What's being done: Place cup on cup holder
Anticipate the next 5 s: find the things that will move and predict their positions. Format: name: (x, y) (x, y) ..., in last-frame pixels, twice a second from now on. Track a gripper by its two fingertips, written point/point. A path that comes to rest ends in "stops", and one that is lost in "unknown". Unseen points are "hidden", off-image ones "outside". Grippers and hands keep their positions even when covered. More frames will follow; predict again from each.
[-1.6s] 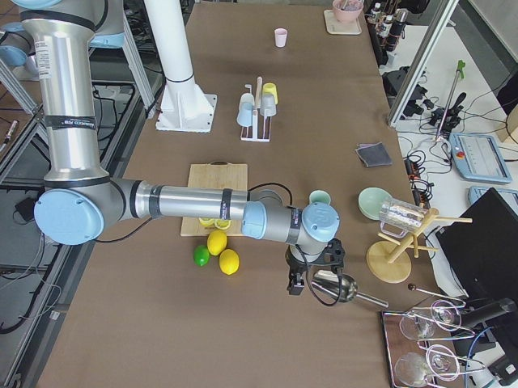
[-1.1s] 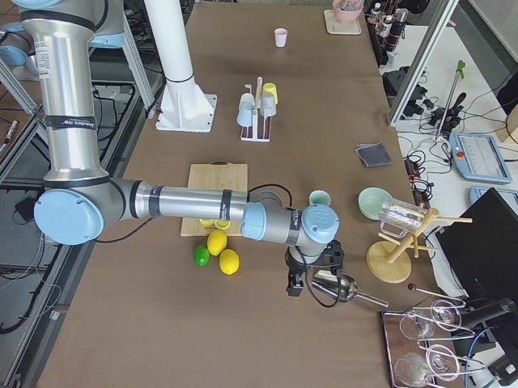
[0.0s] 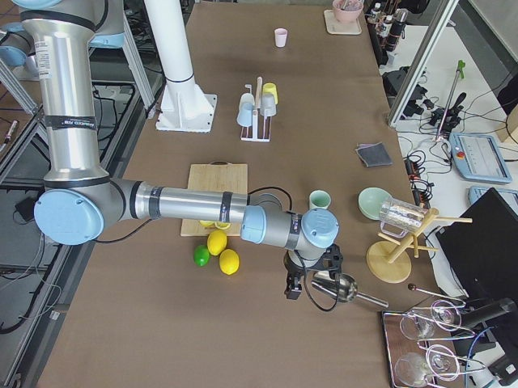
robot's left gripper: outside outside outside outside/(300, 8) (302, 20)/(287, 23) (291, 37)/(277, 35) (288, 41)/(274, 39) stops
robot's right gripper: (288, 263)/(288, 292) (290, 262)/(290, 291) (297, 256)/(298, 285) (306, 246)/(309, 274) (308, 233)/(314, 259) (314, 208)/(323, 231) (318, 182)/(327, 202) (321, 169)/(333, 184) (317, 157)/(331, 169) (314, 163)/(332, 172) (316, 169)/(336, 178)

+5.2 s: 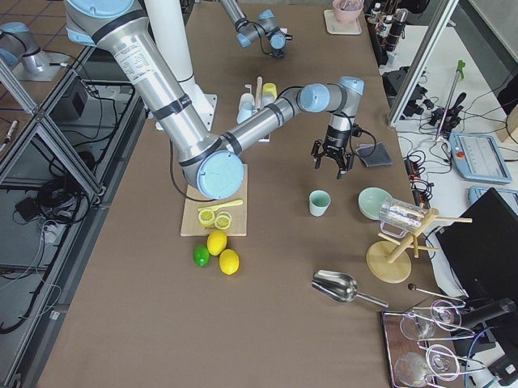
pink cup: (281, 37) (284, 33) (290, 26) (297, 26) (303, 27) (305, 28) (299, 33) (293, 38) (281, 42) (263, 47) (251, 57)
robot's left gripper: (287, 40)/(274, 39) (289, 38)/(279, 38) (294, 32)/(284, 33) (305, 25)/(294, 28) (309, 23)/(299, 27) (313, 31)/(302, 38) (309, 50)/(298, 55) (300, 50)/(288, 54) (290, 43)/(276, 45) (269, 47)/(254, 49) (257, 62)/(242, 64)
robot's right gripper: (318, 168)/(338, 178) (313, 166)/(333, 176) (314, 170)/(335, 178) (312, 177)/(334, 183) (312, 182)/(335, 187) (313, 189)/(335, 193) (313, 195)/(334, 200) (311, 199)/(332, 205) (307, 199)/(328, 206) stops

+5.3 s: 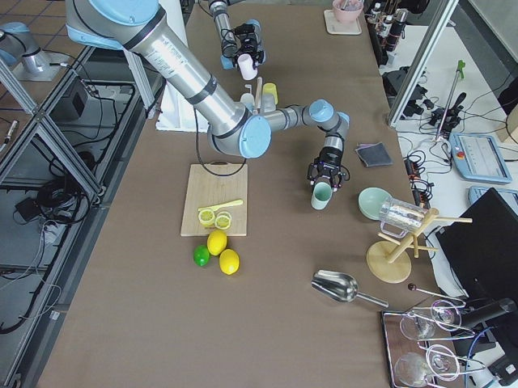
pink cup: (247, 67) (244, 74) (243, 80) (246, 87) (248, 92) stops
mint green cup: (321, 196) (329, 182) (333, 169) (330, 155) (330, 141) (332, 128) (334, 115) (327, 104) (310, 96) (300, 99) (290, 99)
robot's left gripper: (253, 70)/(239, 72) (250, 78)/(236, 80) (248, 81)/(234, 83) (248, 81)/(234, 84) (252, 79)/(234, 82) (256, 76)/(238, 79) (272, 68)/(253, 73) (293, 63)/(276, 69) (307, 55)/(292, 62) (308, 27)/(298, 36) (298, 3)/(293, 11)
robot's right gripper: (313, 192)/(329, 197) (319, 180)/(336, 183) (328, 171)/(345, 174) (325, 159)/(342, 163) (321, 136)/(336, 142) (321, 120)/(335, 128) (321, 110)/(335, 117) (314, 98)/(328, 104) (296, 97)/(311, 103) (286, 105)/(301, 110) (281, 103)/(297, 105)

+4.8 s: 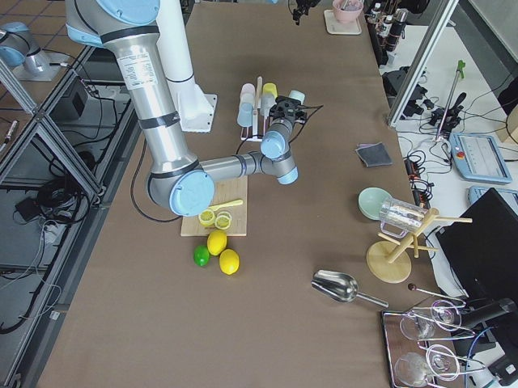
mint green cup: (295, 100) (287, 97) (283, 95) (279, 95) (276, 96) (273, 98) (271, 101) (270, 104) (270, 108) stops
robot's left gripper: (303, 15)/(296, 23) outside outside stops
robot's right gripper: (285, 104)/(300, 107) (278, 102)/(294, 104) (275, 99)/(290, 100) (270, 99)/(285, 100) (267, 100)/(282, 101) (265, 103)/(280, 103) (264, 103)/(279, 104) (261, 106)/(279, 107) (260, 107)/(281, 108) (265, 109)/(285, 111) (273, 125)/(294, 127)

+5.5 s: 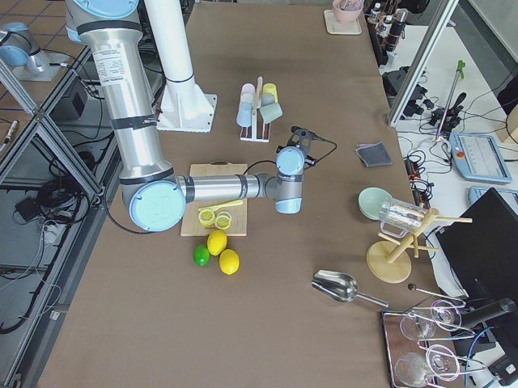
robot's right gripper: (287, 148)/(307, 155) (306, 177)/(324, 191) (325, 213)/(337, 236) (323, 232)/(325, 259) (308, 245)/(304, 273) (301, 253)/(296, 282) (301, 253)/(296, 282) (300, 255)/(294, 284) (293, 259)/(287, 289) stops

